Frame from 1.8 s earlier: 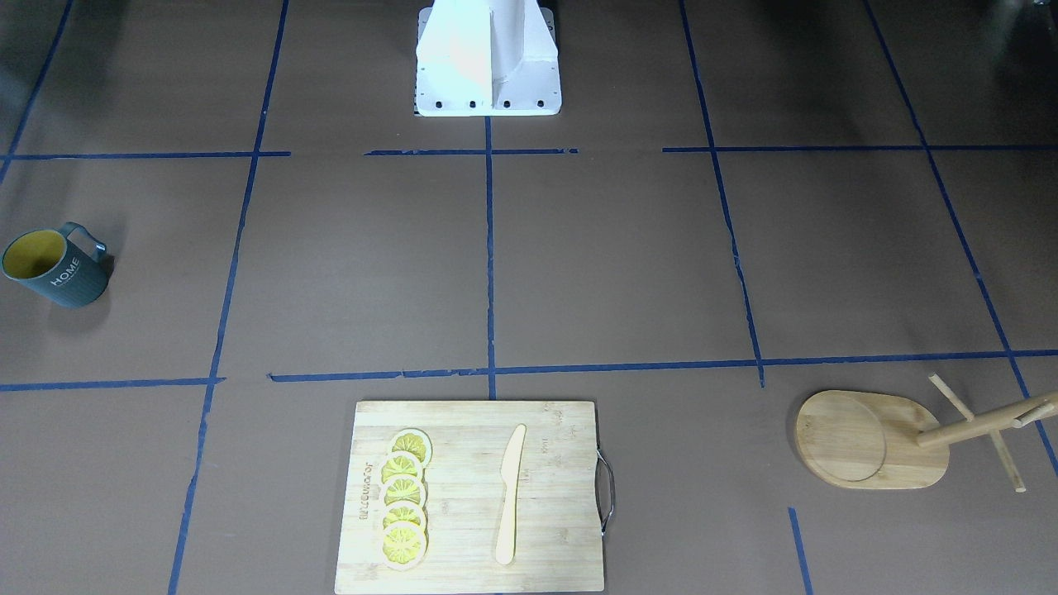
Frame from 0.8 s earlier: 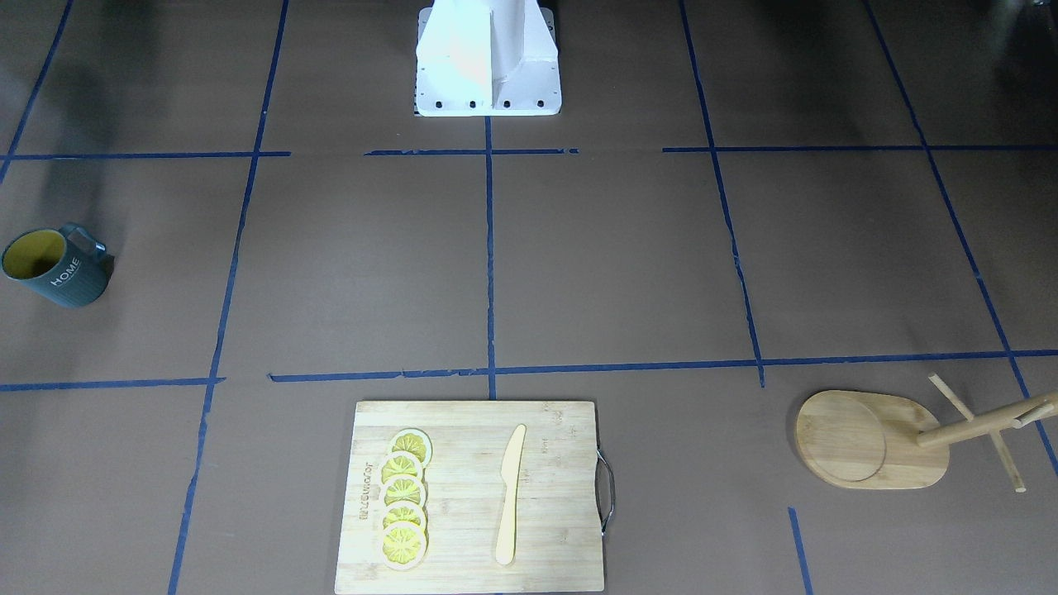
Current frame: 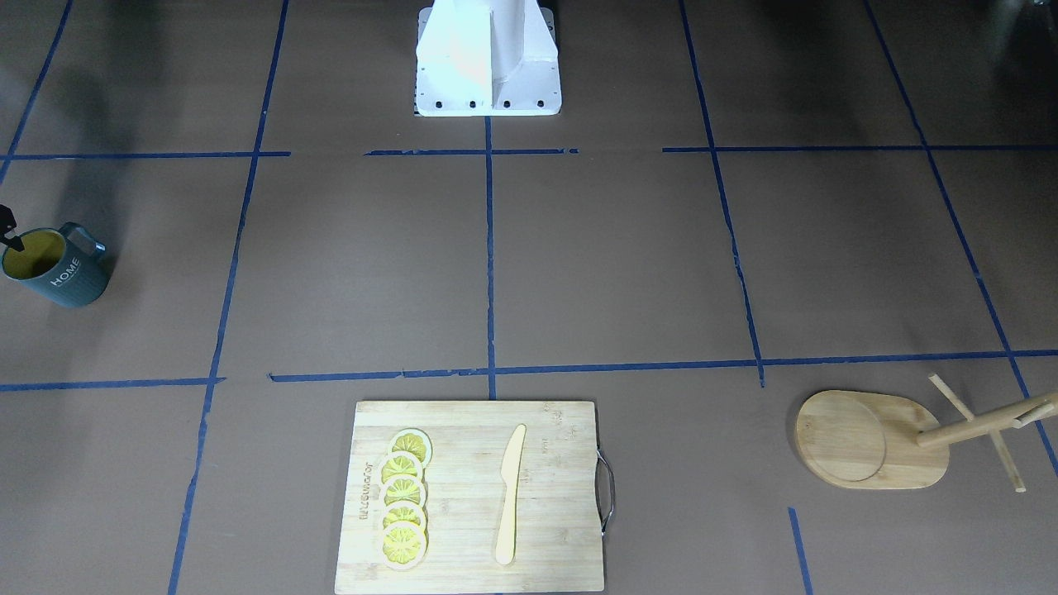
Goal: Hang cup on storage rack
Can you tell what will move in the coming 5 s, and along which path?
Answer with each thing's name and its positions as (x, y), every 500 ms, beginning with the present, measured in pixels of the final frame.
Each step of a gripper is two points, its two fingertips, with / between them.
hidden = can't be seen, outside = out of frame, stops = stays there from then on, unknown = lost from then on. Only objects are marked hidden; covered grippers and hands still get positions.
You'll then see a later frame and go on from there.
blue mug with yellow interior: (58, 266) (58, 266) (58, 266) (58, 266) (94, 280) (239, 279) (400, 273) (452, 258) (496, 245) stops
robot's right gripper: (19, 245)/outside (37, 256)/outside (49, 262)/outside (44, 271)/(16, 285) (51, 282)/(48, 283) (179, 298)/(175, 299) (370, 264)/(367, 264) (468, 231)/(465, 231) (473, 232)/(464, 233) (485, 229)/(430, 233) (348, 265)/(271, 276)

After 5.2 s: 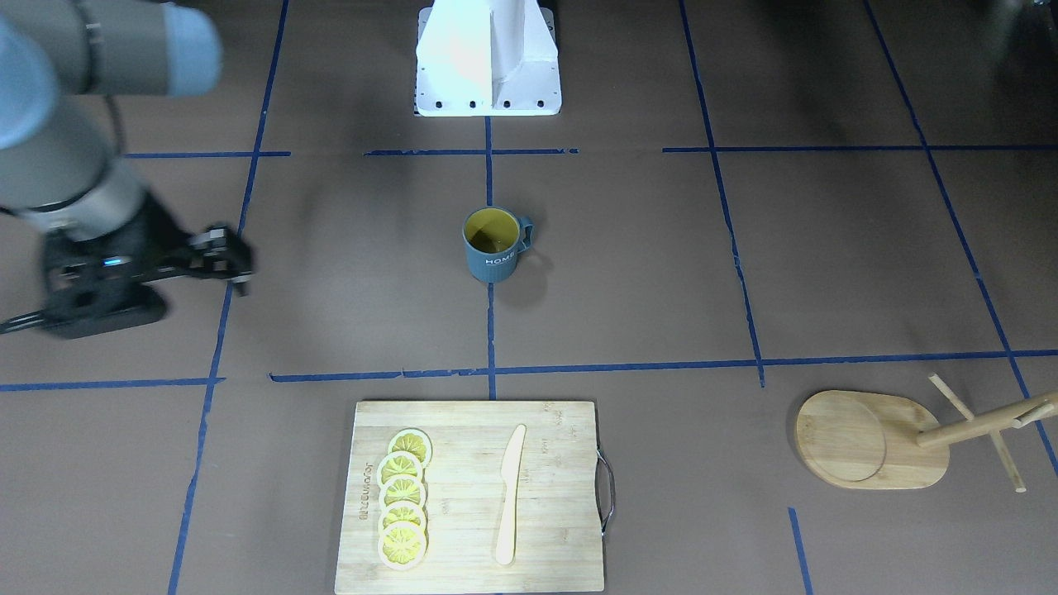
robot's left gripper: outside outside outside outside/(999, 205) (873, 262)/(820, 215) (709, 277)/(673, 230) (586, 261)/(559, 219) (547, 258)/(523, 216) (530, 251)/(510, 214) (515, 239)/(508, 227) (509, 231)/(502, 220)
robot's right gripper: (246, 286)/(163, 303) outside outside outside outside stops

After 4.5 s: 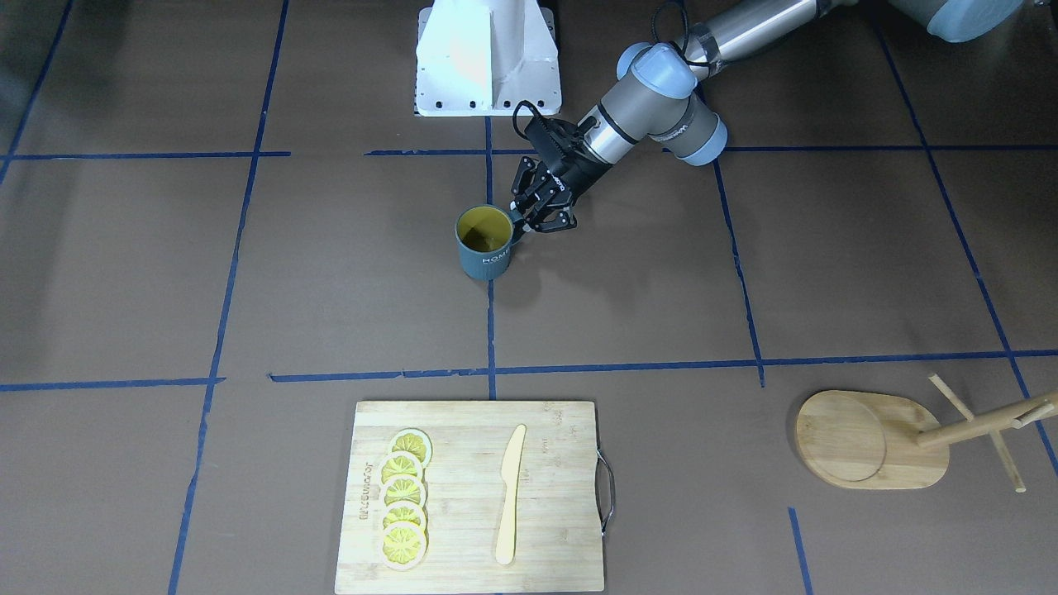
blue mug with yellow interior: (486, 241) (511, 256) (535, 270) (560, 285) (677, 325) (770, 340) (853, 348) (937, 356) (978, 377) (996, 400) (1006, 416)
robot's left gripper: (515, 239)/(508, 227) (509, 231)/(502, 220) (525, 239)/(516, 229) (562, 252)/(557, 245) (654, 282)/(657, 279) (787, 299)/(802, 299) (882, 305)/(905, 307) (948, 305)/(974, 307) (962, 319)/(987, 321) (990, 359)/(1016, 361) (999, 374)/(1025, 377)

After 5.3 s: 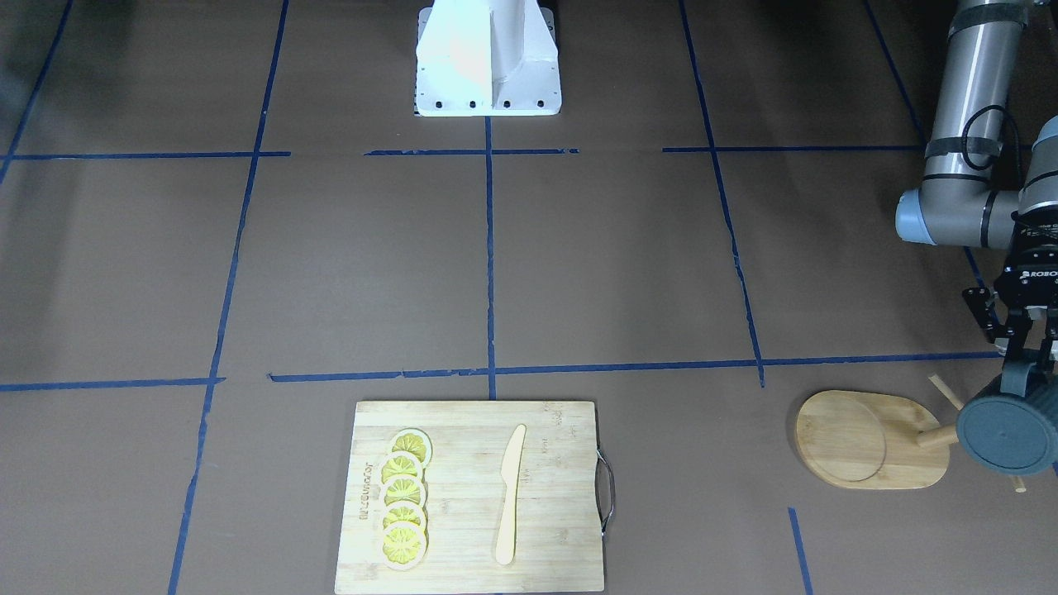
robot's left gripper: (1009, 376)/(1035, 378) (1014, 376)/(1038, 378) (1001, 373)/(1025, 376) (984, 371)/(1009, 373) (962, 354)/(1037, 361) (978, 274)/outside (982, 245)/(1047, 223) (995, 281)/(982, 252) outside/(1024, 296) outside outside

